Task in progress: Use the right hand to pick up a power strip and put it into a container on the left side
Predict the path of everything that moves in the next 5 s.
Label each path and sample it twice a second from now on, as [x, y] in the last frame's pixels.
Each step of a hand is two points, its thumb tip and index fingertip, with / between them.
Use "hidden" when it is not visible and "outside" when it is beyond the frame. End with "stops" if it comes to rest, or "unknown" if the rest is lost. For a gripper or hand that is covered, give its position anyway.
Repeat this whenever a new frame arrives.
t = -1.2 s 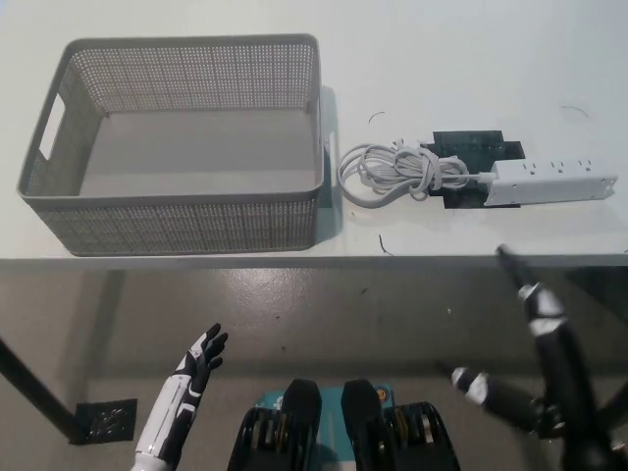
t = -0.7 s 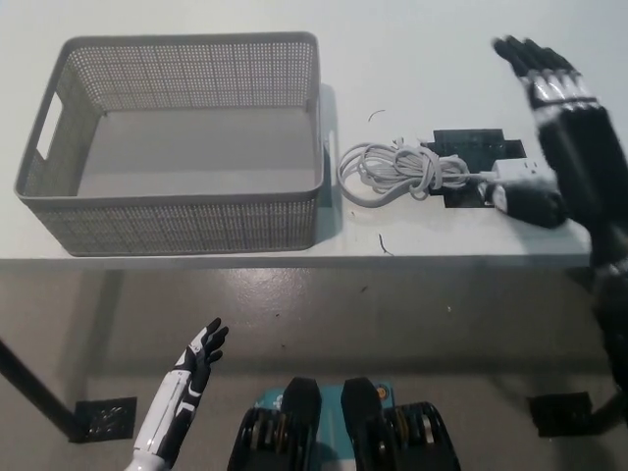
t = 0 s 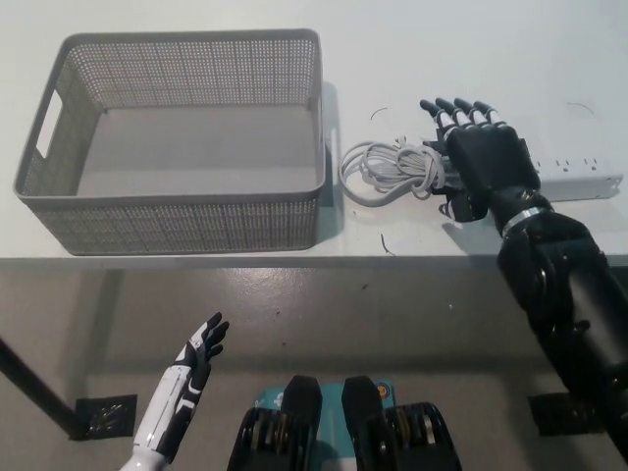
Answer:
white power strip with coiled cord: [488, 179] [488, 179] [488, 179] [488, 179] [489, 176] [492, 179] [496, 144] [480, 75] [414, 19] [270, 11] [159, 40]
right robot hand: [442, 208]/[422, 102] [453, 209]/[425, 106] [471, 199]/[447, 99] [485, 192]/[461, 108] [485, 187]/[459, 134] [488, 179]/[465, 136] [479, 127]/[452, 68] outside outside outside outside

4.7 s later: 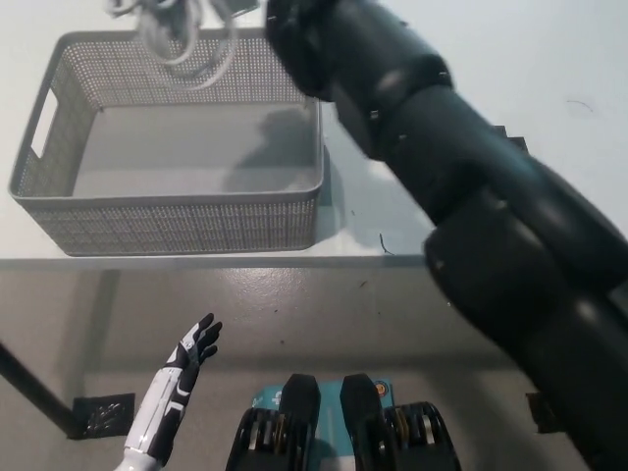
white power strip with coiled cord: [198, 16] [133, 57] [182, 82] [219, 139] [228, 159] [209, 152] [201, 141] stops
left robot hand: [201, 329]/[213, 313] [201, 326]/[214, 310] [205, 322]/[218, 306] [208, 319]/[221, 304] [208, 320]/[222, 305] [209, 322]/[223, 306] [211, 324]/[225, 308] [211, 328]/[225, 312] [211, 330]/[225, 314] [211, 333]/[225, 317] [211, 338]/[224, 322]
right robot hand: outside outside [163, 34]/[147, 0] [197, 109]/[187, 47] [201, 145]/[204, 90] [229, 94]/[245, 50] outside [381, 2]/[378, 0] [468, 158]/[455, 101] [515, 149]/[519, 72] [522, 131]/[563, 38]

